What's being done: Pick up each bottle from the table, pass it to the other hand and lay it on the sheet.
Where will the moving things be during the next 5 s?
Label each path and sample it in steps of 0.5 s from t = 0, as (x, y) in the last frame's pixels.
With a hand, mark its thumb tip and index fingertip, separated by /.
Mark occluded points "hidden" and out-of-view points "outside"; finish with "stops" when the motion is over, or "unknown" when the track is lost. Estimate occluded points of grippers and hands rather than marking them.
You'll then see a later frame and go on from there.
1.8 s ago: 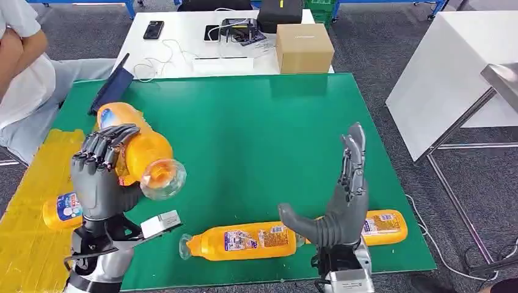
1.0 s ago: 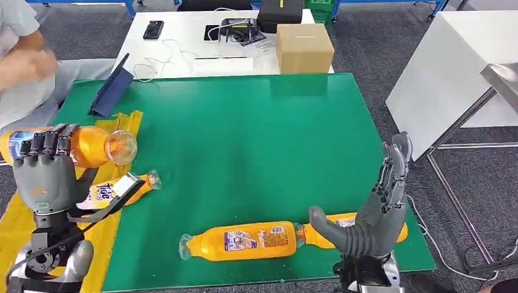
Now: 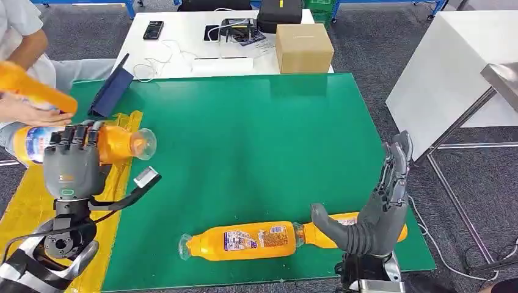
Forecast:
orange detergent bottle: (27, 87) (128, 77) (147, 75) stops
orange detergent bottle: (81, 144) (101, 151) (123, 157) (124, 176) (113, 184) (107, 192) (96, 202) (92, 202) (98, 204) stops
left robot hand: (108, 159)/(101, 122) (125, 161)/(122, 130) (143, 166)/(143, 138) (142, 185)/(140, 155) (133, 193)/(129, 163) (127, 199)/(127, 170) (120, 208)/(121, 180) (120, 210)/(114, 169) (125, 202)/(113, 163) (110, 189)/(70, 153) (129, 197)/(85, 157)
right robot hand: (314, 205)/(405, 131) (316, 203)/(406, 129) (316, 202)/(404, 127) (312, 193)/(397, 118) (308, 192)/(391, 117) (308, 191)/(389, 117) (308, 190)/(386, 116) (304, 185)/(380, 112) (304, 189)/(376, 116) (304, 190)/(376, 118) (297, 214)/(336, 151)
human hand: (47, 100)/(71, 117) (140, 97)/(152, 107) (137, 96)/(156, 107) (87, 97)/(108, 95) (86, 91)/(110, 95) (39, 32)/(47, 42) (10, 27)/(18, 34) stops

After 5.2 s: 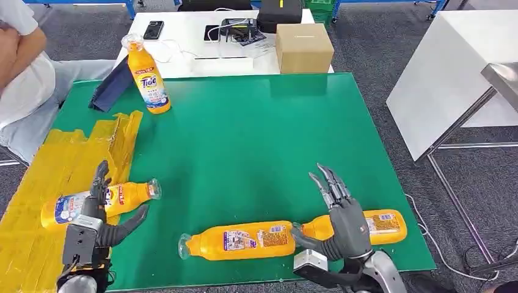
orange detergent bottle: (98, 204) (98, 204) (87, 199) (75, 140) (102, 87) (111, 83) (99, 79) (73, 24) (140, 50) (153, 57) (152, 57)
orange detergent bottle: (351, 229) (351, 229) (351, 229) (351, 229) (353, 226) (356, 225) (360, 226) (359, 224) (362, 218) (362, 214) (359, 212)
left robot hand: (146, 206)/(106, 161) (161, 213)/(123, 161) (165, 211)/(127, 159) (165, 207)/(127, 155) (165, 205)/(127, 153) (166, 204)/(128, 153) stops
right robot hand: (292, 230)/(310, 172) (316, 250)/(328, 197) (339, 262)/(343, 210) (357, 272)/(356, 219) (361, 268)/(361, 216) (365, 258)/(366, 209) (369, 249)/(371, 203) (370, 244)/(373, 198) (376, 238)/(380, 200) stops
human hand: (11, 29)/(19, 36) (36, 68)/(46, 77) (63, 141)/(66, 163) (63, 135)/(73, 161) (98, 104)/(124, 118) (109, 98)/(134, 109) (102, 89)/(129, 99) (91, 36)/(107, 51) (125, 55)/(139, 68) (129, 62)/(142, 76) (131, 84)/(143, 98)

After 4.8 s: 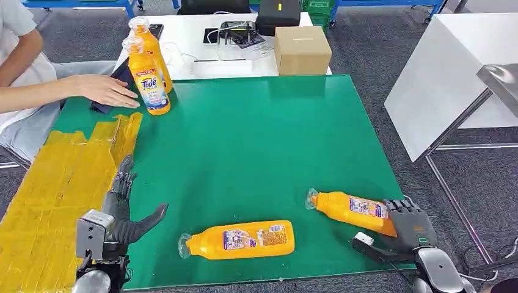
orange detergent bottle: (360, 213) (358, 211) (358, 211) (334, 184) (310, 156) (285, 141) (280, 144) (249, 151) (220, 156) (211, 158) (208, 160)
dark blue tablet: (113, 84) (113, 84) (116, 83) (113, 82) (110, 81) (107, 81) (106, 82) (104, 83) stops
left robot hand: (167, 205)/(131, 155) (168, 205)/(131, 155) (168, 205)/(131, 155) (186, 202)/(156, 148) (204, 199)/(181, 140) (215, 193)/(197, 133) (217, 193)/(199, 133) (220, 191)/(203, 130) (225, 186)/(210, 125) (225, 183)/(212, 122) (224, 180)/(212, 121)
right robot hand: (379, 235)/(384, 200) (376, 235)/(382, 201) (376, 235)/(382, 201) (347, 211)/(358, 177) (318, 188)/(333, 153) (291, 174)/(310, 140) (287, 176)/(305, 142) (264, 180)/(277, 144) (241, 185)/(250, 147) (233, 188)/(242, 149) (229, 189)/(238, 151)
human hand: (127, 83)/(138, 96) (136, 85)/(151, 100) (98, 95)/(113, 92) (94, 95)/(108, 92) (90, 95)/(103, 92) (86, 95)/(99, 93) (82, 95)/(95, 95) (78, 96)/(92, 97) (68, 97)/(78, 100) (41, 61)/(49, 68) (13, 30)/(19, 41)

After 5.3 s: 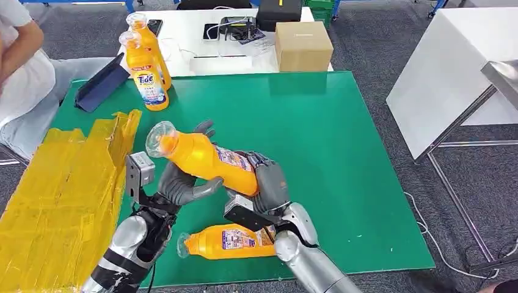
orange detergent bottle: (206, 160) (208, 161) (208, 161) (189, 161) (170, 160) (139, 172) (101, 191) (94, 196) (94, 197) (95, 197) (91, 210)
left robot hand: (223, 179)/(212, 121) (224, 176)/(218, 138) (224, 176)/(218, 138) (203, 180)/(198, 139) (182, 183)/(179, 140) (154, 193)/(152, 152) (120, 207)/(121, 173) (114, 215)/(114, 179) (114, 222)/(112, 181) (114, 229)/(110, 184) (117, 227)/(113, 183)
right robot hand: (227, 190)/(236, 151) (227, 191)/(237, 154) (227, 191)/(237, 154) (236, 192)/(261, 140) (246, 192)/(285, 126) (264, 192)/(313, 122) (287, 192)/(343, 125) (292, 192)/(349, 126) stops
human hand: (2, 39)/(6, 49) (2, 26)/(6, 35) (6, 15)/(14, 29) (8, 18)/(16, 30) (9, 21)/(18, 31) stops

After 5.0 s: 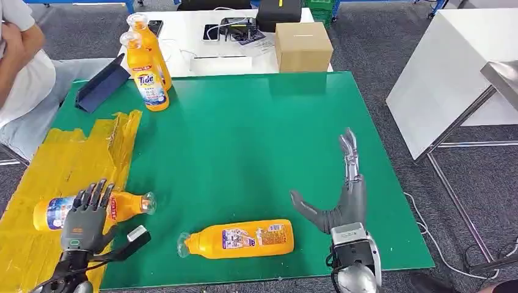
orange detergent bottle: (91, 210) (93, 206) (93, 206) (59, 201) (23, 156) (74, 100) (103, 81) (110, 72) (117, 63) (121, 57) (121, 57)
orange detergent bottle: (239, 240) (239, 240) (239, 240) (239, 240) (239, 240) (243, 236) (248, 232) (253, 229) (255, 227) (257, 225) (258, 221)
left robot hand: (117, 227)/(113, 183) (124, 202)/(80, 162) (125, 194)/(71, 153) (130, 184)/(74, 141) (135, 180)/(81, 138) (136, 183)/(81, 140) (135, 186)/(79, 144) (131, 189)/(74, 148) (128, 192)/(70, 151) stops
right robot hand: (292, 192)/(348, 128) (265, 210)/(293, 151) (244, 232)/(247, 175) (228, 258)/(208, 207) (225, 270)/(201, 224) (231, 265)/(208, 221) (245, 256)/(227, 212) (261, 249)/(250, 202) (279, 244)/(273, 199) (292, 241)/(289, 200) (293, 237)/(290, 199)
human hand: (11, 23)/(21, 32) (11, 24)/(22, 32) (37, 97)/(36, 119) (54, 186)/(39, 218) (32, 154)/(39, 181) (68, 118)/(98, 131) (94, 97)/(126, 106) (99, 83)/(130, 93) (112, 73)/(133, 85) (123, 72)/(135, 83) (108, 64)/(117, 72)

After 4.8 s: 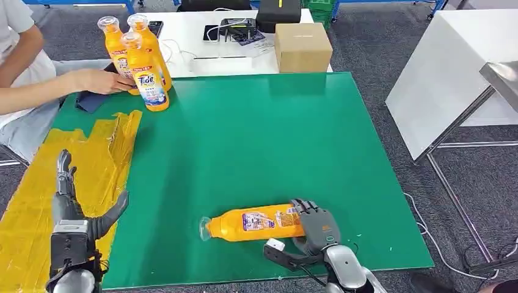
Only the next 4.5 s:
orange detergent bottle: (258, 223) (257, 218) (260, 216) (262, 198) (261, 173) (252, 163) (243, 154) (207, 166) (186, 180) (173, 185)
left robot hand: (126, 191)/(67, 150) (126, 187)/(69, 147) (127, 188)/(71, 149) (133, 192)/(80, 151) (145, 198)/(100, 153) (167, 204)/(141, 156) (189, 210)/(183, 159) (193, 202)/(185, 154) (195, 202)/(186, 144) (189, 196)/(173, 138)
right robot hand: (294, 239)/(291, 201) (292, 234)/(289, 197) (294, 233)/(292, 196) (297, 220)/(302, 181) (297, 202)/(312, 159) (286, 193)/(304, 151) (274, 185)/(295, 142) (244, 193)/(257, 151) (227, 204)/(233, 164) (214, 210)/(220, 170)
human hand: (124, 76)/(136, 84) (83, 46)/(89, 53) (32, 32)/(40, 40) (13, 27)/(23, 35) stops

